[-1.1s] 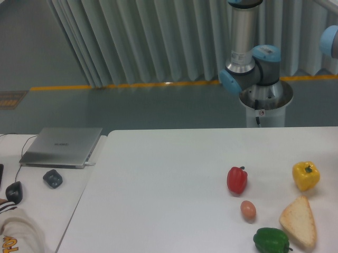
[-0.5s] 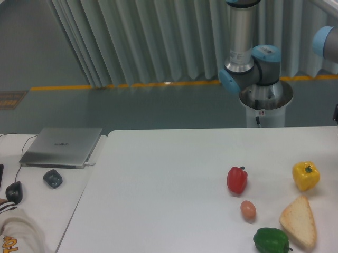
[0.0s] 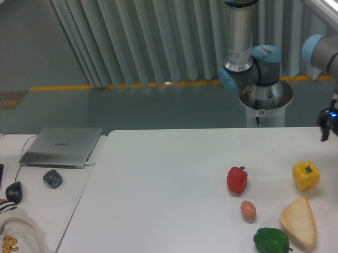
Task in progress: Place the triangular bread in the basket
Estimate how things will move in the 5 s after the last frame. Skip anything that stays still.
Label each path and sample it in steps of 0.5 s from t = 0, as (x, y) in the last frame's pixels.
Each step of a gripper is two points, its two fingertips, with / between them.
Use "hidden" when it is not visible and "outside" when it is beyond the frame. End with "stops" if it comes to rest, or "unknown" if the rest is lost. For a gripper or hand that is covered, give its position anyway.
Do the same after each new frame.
triangular bread: (300, 222) (300, 222) (300, 222) (300, 222) (300, 222) (300, 222) (300, 222) (304, 219) (309, 216) (320, 203) (337, 182)
gripper: outside/(327, 140) (329, 166)/(302, 151) (323, 186)/(290, 177) (318, 201)/(287, 190) (318, 208)/(287, 196) (321, 213)/(290, 201) (315, 214)/(293, 205) (309, 212)/(298, 208) (310, 211)/(302, 208) (324, 194)/(316, 192) outside

